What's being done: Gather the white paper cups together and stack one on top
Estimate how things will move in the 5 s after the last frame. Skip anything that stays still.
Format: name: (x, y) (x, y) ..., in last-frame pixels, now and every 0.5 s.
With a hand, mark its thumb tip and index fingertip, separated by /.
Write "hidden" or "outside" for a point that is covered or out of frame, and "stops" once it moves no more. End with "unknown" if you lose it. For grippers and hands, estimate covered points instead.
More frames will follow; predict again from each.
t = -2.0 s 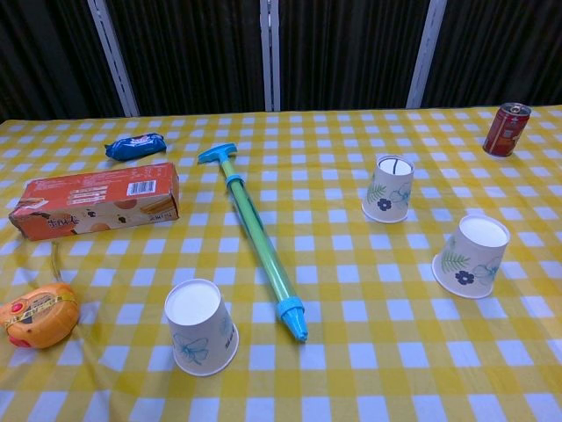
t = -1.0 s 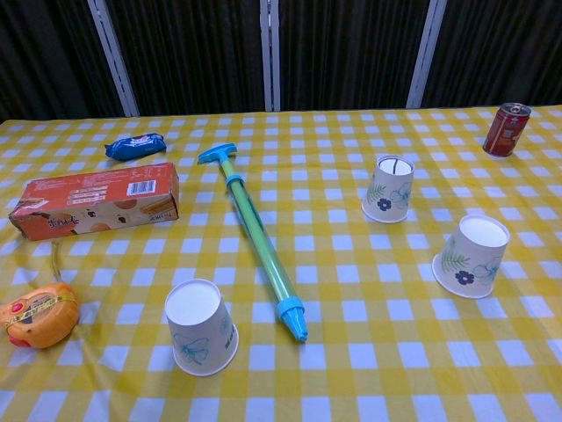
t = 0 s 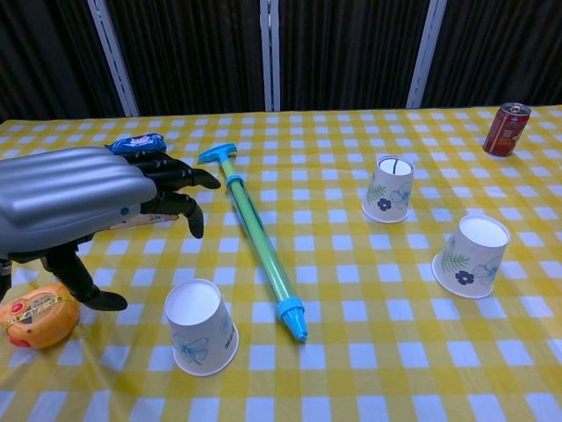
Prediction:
white paper cup with floral print: (202, 328) (203, 327) (205, 327) (217, 271) (251, 179) (290, 153) (326, 167) (336, 175) (340, 181) stops
left robot hand: (126, 304)/(198, 236) (158, 321)/(220, 268) (174, 327)/(224, 287) (187, 270)/(230, 234) (225, 177)/(262, 140) (274, 150)/(301, 117) (316, 163)/(338, 133) (328, 173)/(349, 142) (332, 176)/(357, 134) (331, 171)/(367, 99) (106, 159)/(151, 44)

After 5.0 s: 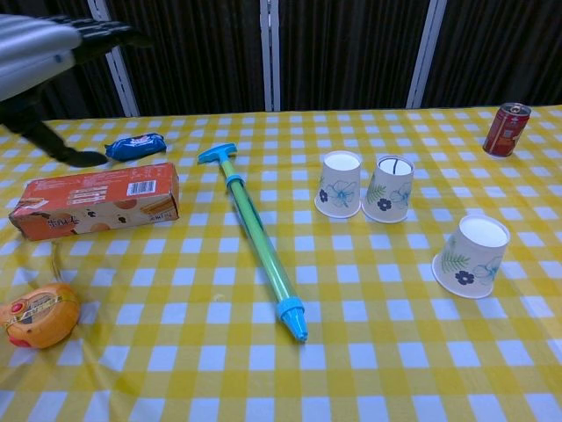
white paper cup with floral print: (471, 257) (471, 257) (471, 257) (471, 257) (471, 257) (468, 248) (447, 209) (406, 146) (389, 127) (383, 132) (377, 135)
right robot hand: outside outside outside (503, 251)/(462, 194) (498, 256)/(462, 209) (492, 247)/(461, 209) (469, 204)/(442, 169) (425, 139)/(402, 104) (403, 119)/(383, 86) (395, 124)/(376, 93) (388, 127)/(369, 95)

